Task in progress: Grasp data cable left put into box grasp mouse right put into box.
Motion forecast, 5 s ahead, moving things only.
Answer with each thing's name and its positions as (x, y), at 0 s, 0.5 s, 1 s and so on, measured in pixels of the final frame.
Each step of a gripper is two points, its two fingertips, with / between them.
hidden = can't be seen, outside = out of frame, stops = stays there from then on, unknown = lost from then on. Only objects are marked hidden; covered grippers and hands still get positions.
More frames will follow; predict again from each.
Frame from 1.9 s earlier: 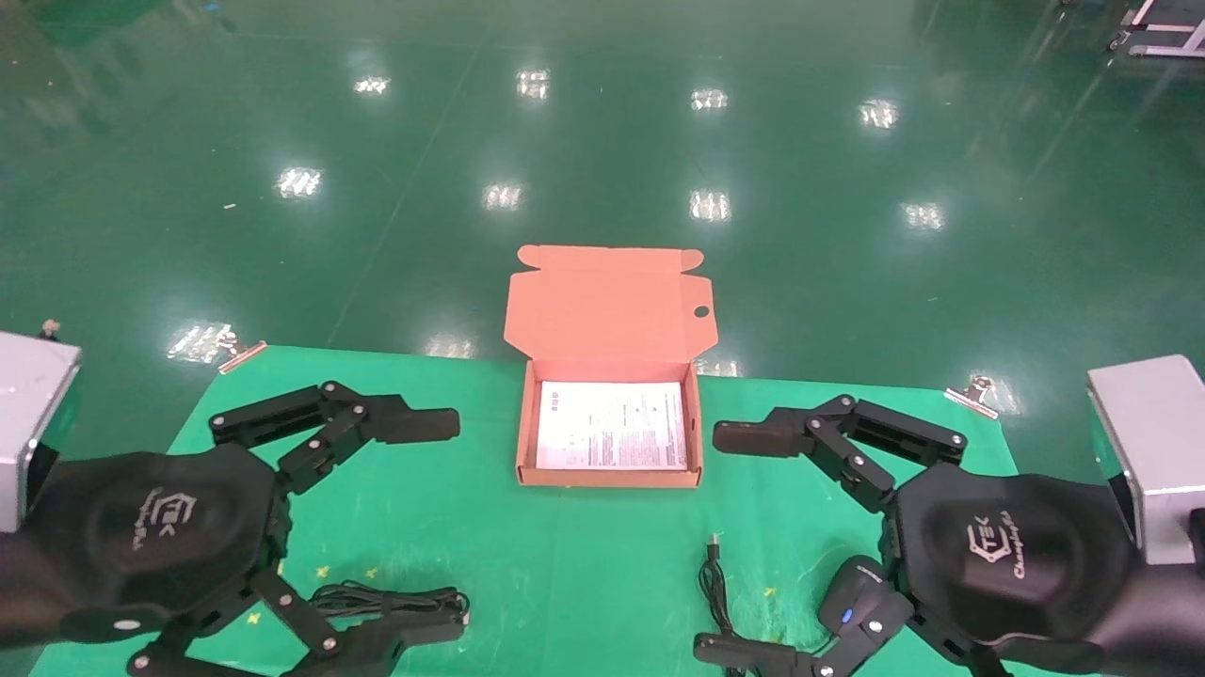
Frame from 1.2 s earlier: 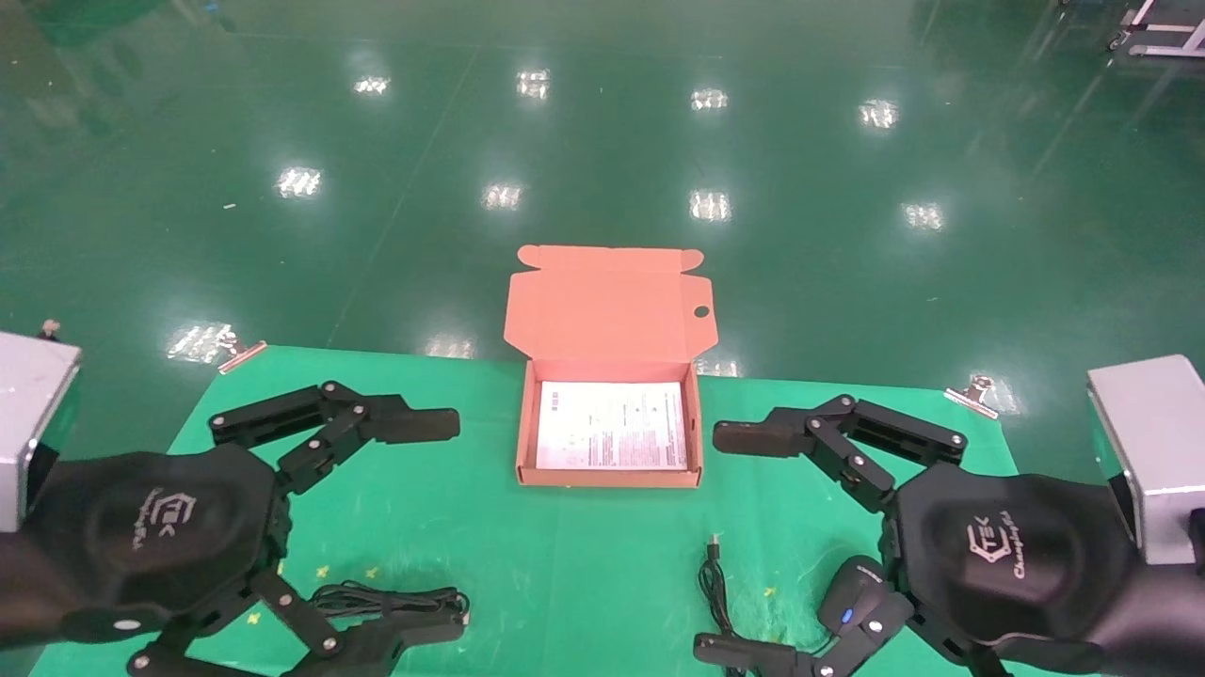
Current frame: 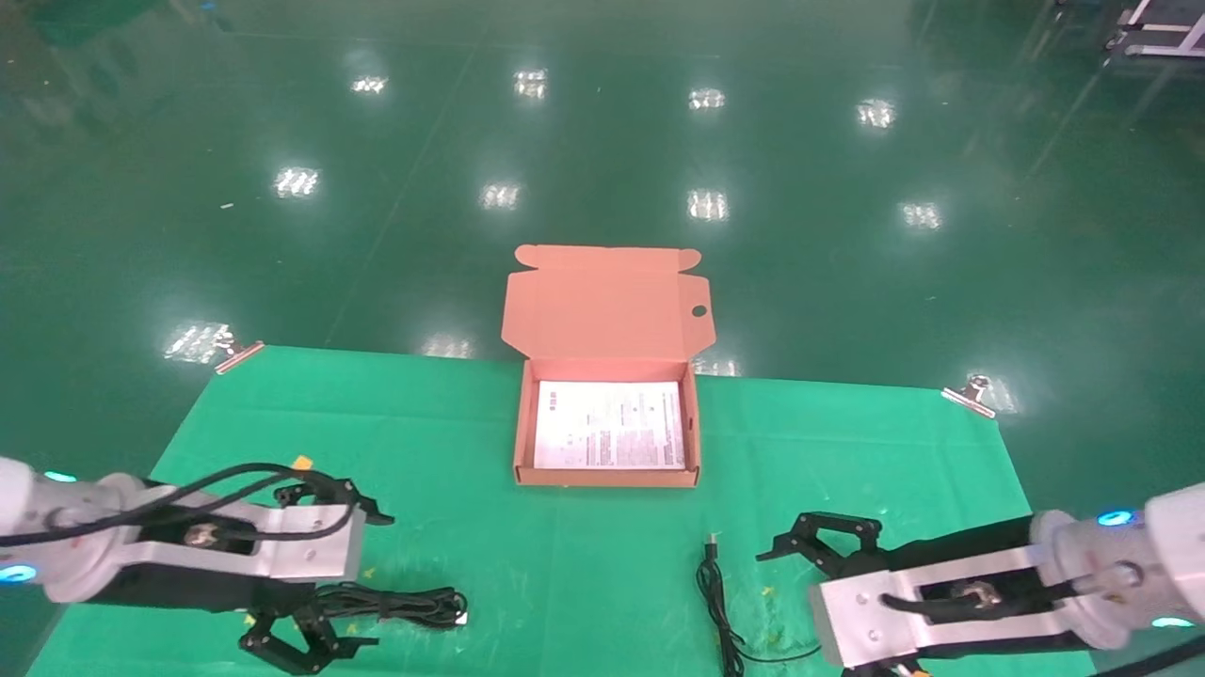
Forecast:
black coiled data cable: (390, 604) (390, 604) (390, 604) (390, 604) (390, 604) (390, 604) (392, 606) (395, 606) (390, 591) (376, 494) (386, 323)
black wired mouse: (853, 600) (853, 600) (853, 600) hidden hidden hidden hidden hidden (851, 575) (817, 429) (783, 263)
robot's left gripper: (374, 648)/(392, 551) (349, 659)/(366, 573) (360, 665)/(364, 585) (364, 671)/(370, 593) (361, 670)/(370, 592) (363, 667)/(371, 594) (368, 655)/(373, 605) (371, 640)/(373, 621) (368, 620)/(370, 610) (347, 519)/(348, 509) (365, 357)/(365, 347)
robot's right gripper: outside/(767, 584) outside/(786, 595) outside/(776, 608) (725, 663)/(745, 592) (708, 660)/(732, 593) (707, 659)/(729, 597) (709, 647)/(723, 607) (713, 634)/(718, 619) (734, 569)/(736, 565) (824, 344)/(828, 339) (751, 153)/(756, 148)

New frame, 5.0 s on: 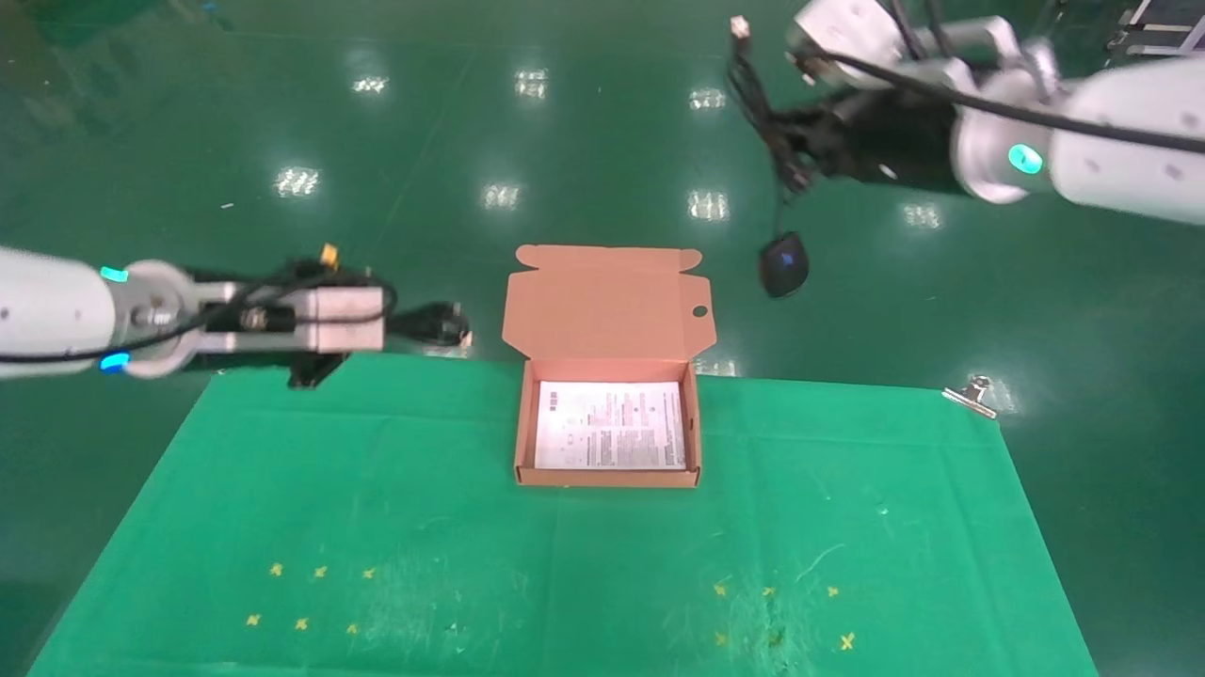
black coiled data cable: (386, 323) (409, 233) (384, 233) (315, 263) (301, 269) (301, 269) (301, 269) (301, 269) (318, 273) (466, 303) (571, 369)
black wired mouse: (783, 263) (582, 248) (644, 314) (569, 353) (577, 420) (564, 438) (571, 438) (578, 438) stops
robot's left gripper: (365, 357)/(365, 347) (369, 263)/(368, 252) (337, 256)/(336, 246) (266, 286)/(265, 277) (258, 290)/(257, 280) (258, 290)/(257, 280) (258, 290)/(257, 280) (258, 290)/(257, 280) (290, 296)/(290, 286) (449, 325)/(448, 316) (554, 379)/(554, 370)
robot's right gripper: (751, 153)/(756, 148) (615, 111)/(619, 106) (583, 162)/(587, 157) (550, 242)/(554, 238) (549, 310)/(552, 306) (610, 372)/(612, 368) (596, 366)/(597, 362) (598, 381)/(600, 377) (610, 366)/(615, 353) (697, 299)/(719, 264) (782, 293)/(826, 238)

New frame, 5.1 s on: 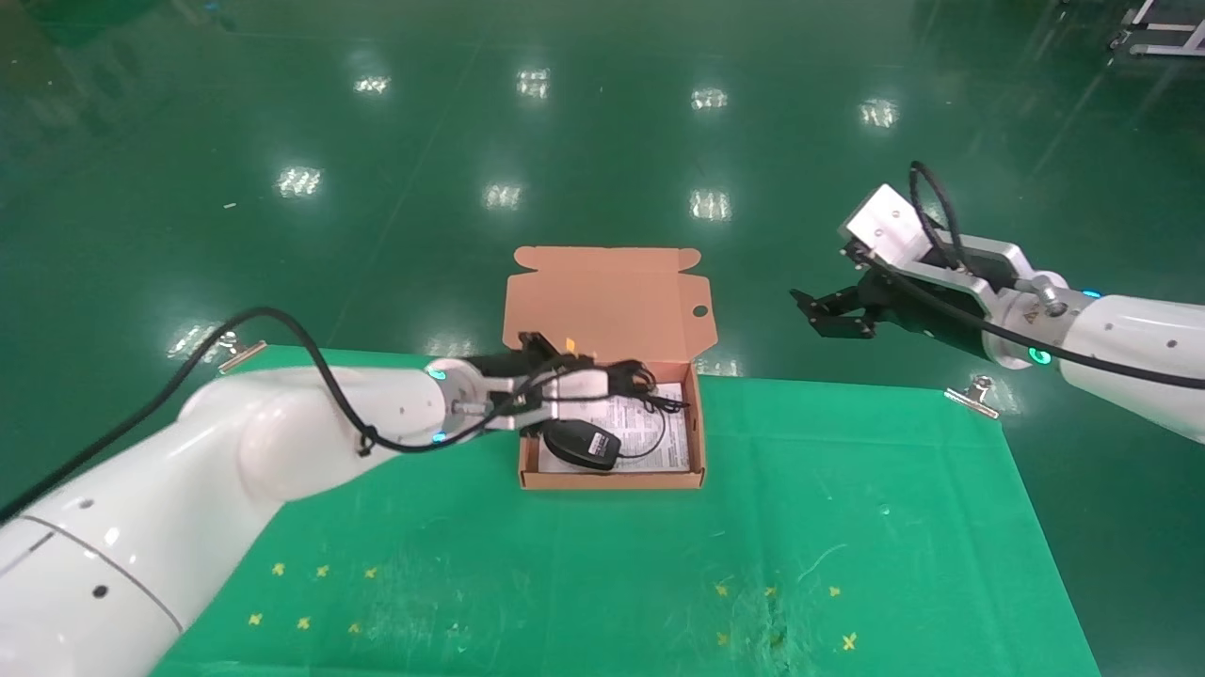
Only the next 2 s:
black coiled data cable: (589, 384) (608, 399) (601, 411) stops
robot's left gripper: (565, 387)/(565, 379) (592, 408)/(592, 400) (582, 384)/(582, 365) (548, 299)/(542, 252) (546, 371)/(524, 306)
robot's right gripper: (790, 294)/(837, 238) (800, 299)/(851, 239) (796, 279)/(849, 216) (786, 236)/(840, 168) (753, 321)/(802, 260)

